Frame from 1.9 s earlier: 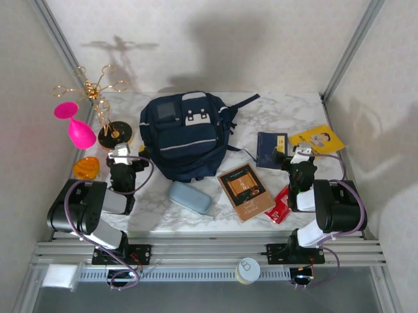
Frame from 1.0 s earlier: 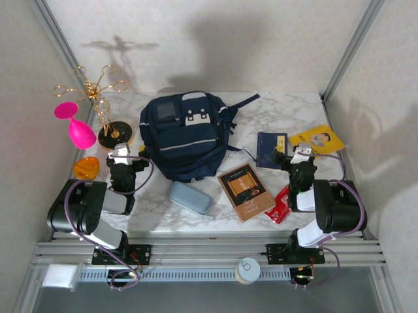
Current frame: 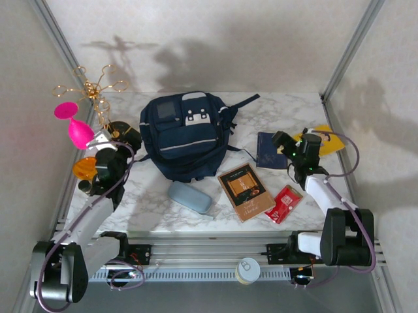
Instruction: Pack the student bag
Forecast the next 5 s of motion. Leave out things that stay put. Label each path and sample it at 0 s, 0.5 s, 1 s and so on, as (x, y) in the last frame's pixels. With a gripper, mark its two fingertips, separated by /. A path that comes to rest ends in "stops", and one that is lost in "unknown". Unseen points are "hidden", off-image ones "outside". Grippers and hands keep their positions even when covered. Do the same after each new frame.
navy blue backpack: (187, 135) (187, 135) (186, 135) (189, 133) (202, 130) (200, 132) (198, 132) (197, 132) (203, 124) (216, 125) (214, 128)
robot's left gripper: (114, 141)/(131, 129) (147, 161)/(160, 148) (161, 173)/(174, 159) (167, 166)/(179, 153) (165, 139)/(177, 125) (150, 143)/(164, 129) (181, 163)/(196, 153) (195, 174)/(212, 167) (184, 157)/(200, 147) (183, 139)/(200, 130) (175, 152)/(193, 148)
robot's right gripper: (277, 136)/(293, 148) (224, 145)/(239, 156) (216, 142)/(226, 149) (220, 142)/(220, 142) (220, 147)/(220, 147) (197, 158)/(208, 163) (231, 145)/(243, 152) (228, 141)/(235, 146) (229, 131)/(229, 132) (232, 142)/(233, 143) (228, 144)/(228, 144)

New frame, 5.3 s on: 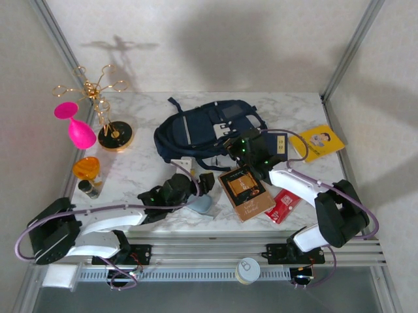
robot's left gripper: (194, 171)/(211, 172) (214, 161)/(226, 163) (213, 161)/(219, 162) (216, 158)/(217, 158) (212, 159)/(213, 159) (203, 162)/(203, 162) (211, 159)/(211, 159) (214, 160)/(214, 160) (218, 160)/(218, 160) (201, 165)/(201, 165) (201, 160)/(201, 160)
robot's right gripper: (225, 145)/(226, 145) (225, 144)/(225, 145) (224, 143)/(225, 144) (224, 143)/(225, 144) (226, 142)/(226, 142) (235, 137)/(236, 138) (237, 121)/(243, 128) (228, 142)/(240, 155) (228, 146)/(230, 149) (231, 140)/(232, 140) (230, 131)/(242, 139)

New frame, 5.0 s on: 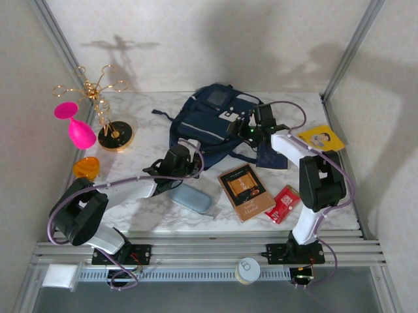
navy blue backpack: (214, 125) (217, 126) (211, 126) (210, 126) (211, 126) (211, 125) (207, 123) (201, 121) (203, 122) stops
robot's left gripper: (201, 160)/(201, 160) (203, 161)/(203, 161) (199, 160)/(199, 160) (178, 165)/(178, 165) (186, 165)/(186, 165) (188, 163)/(188, 163) (186, 162)/(186, 162) (170, 160)/(170, 160) (185, 159)/(189, 159) (196, 157)/(204, 157) (202, 160)/(210, 159)
robot's right gripper: (230, 131)/(242, 138) (210, 146)/(222, 163) (207, 149)/(208, 150) (220, 145)/(221, 145) (224, 145)/(239, 157) (201, 153)/(210, 172) (200, 159)/(201, 162) (214, 150)/(215, 151) (223, 150)/(225, 150) stops

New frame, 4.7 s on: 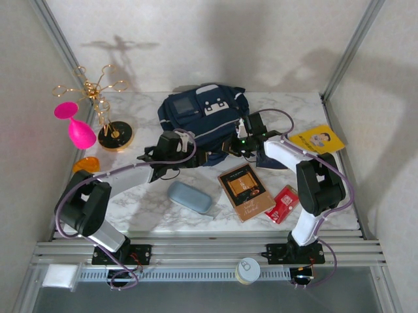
robot's left gripper: (198, 157)/(206, 157) (204, 158)/(211, 157) (205, 155)/(210, 154) (207, 157)/(212, 156) (211, 159)/(215, 159) (212, 158)/(213, 158) (207, 160)/(207, 160) (207, 160)/(207, 160) (208, 163)/(208, 163) (206, 163)/(206, 163) (186, 160)/(186, 160)
robot's right gripper: (223, 150)/(225, 150) (223, 149)/(224, 150) (223, 149)/(224, 150) (223, 149)/(224, 149) (224, 148)/(225, 149) (225, 148)/(226, 148) (228, 147)/(229, 148) (227, 146)/(235, 150) (215, 155)/(230, 170) (219, 155)/(219, 156) (228, 145)/(229, 146)

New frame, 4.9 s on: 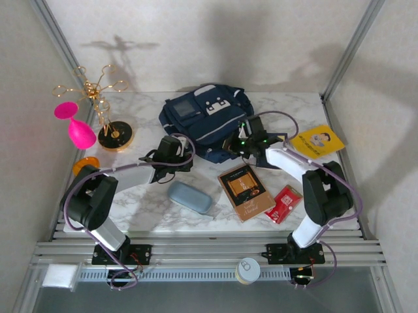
robot's left gripper: (191, 161)/(191, 161) (196, 160)/(200, 160) (207, 159)/(214, 159) (213, 154)/(218, 155) (216, 155)/(216, 155) (185, 150)/(185, 150) (172, 141)/(173, 140) (170, 148)/(179, 145) (208, 184)/(217, 181) (223, 189)/(234, 185) (218, 173)/(229, 169)
robot's right gripper: (224, 147)/(225, 147) (230, 146)/(231, 146) (229, 145)/(230, 146) (229, 144)/(230, 145) (229, 145)/(230, 145) (233, 145)/(234, 145) (218, 149)/(219, 150) (207, 154)/(220, 158) (245, 171)/(264, 179) (252, 181)/(271, 191) (241, 187)/(259, 196)

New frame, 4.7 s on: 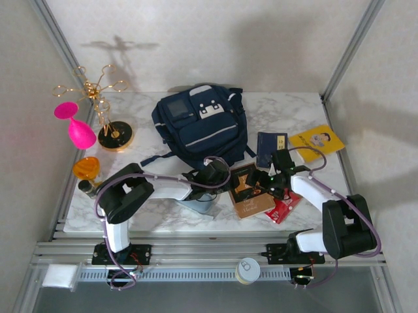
brown and black book: (249, 191) (245, 191) (241, 192) (238, 192) (238, 180) (238, 168) (238, 155) (232, 148) (227, 142) (229, 137) (234, 134)
robot's left gripper: (226, 184)/(237, 181) (219, 179)/(230, 176) (221, 183)/(230, 181) (221, 182)/(230, 180) (221, 182)/(230, 180) (221, 180)/(232, 178) (198, 151)/(213, 146) (208, 146)/(217, 143) (215, 144)/(216, 144) (220, 142)/(221, 141) (225, 138)/(226, 138)
robot's right gripper: (248, 184)/(267, 193) (245, 187)/(262, 197) (241, 189)/(256, 198) (242, 188)/(252, 195) (247, 193)/(250, 196) (249, 190)/(250, 190) (251, 160)/(251, 160) (242, 144)/(242, 144) (240, 145)/(241, 146) (239, 146)/(249, 153) (239, 144)/(242, 148)

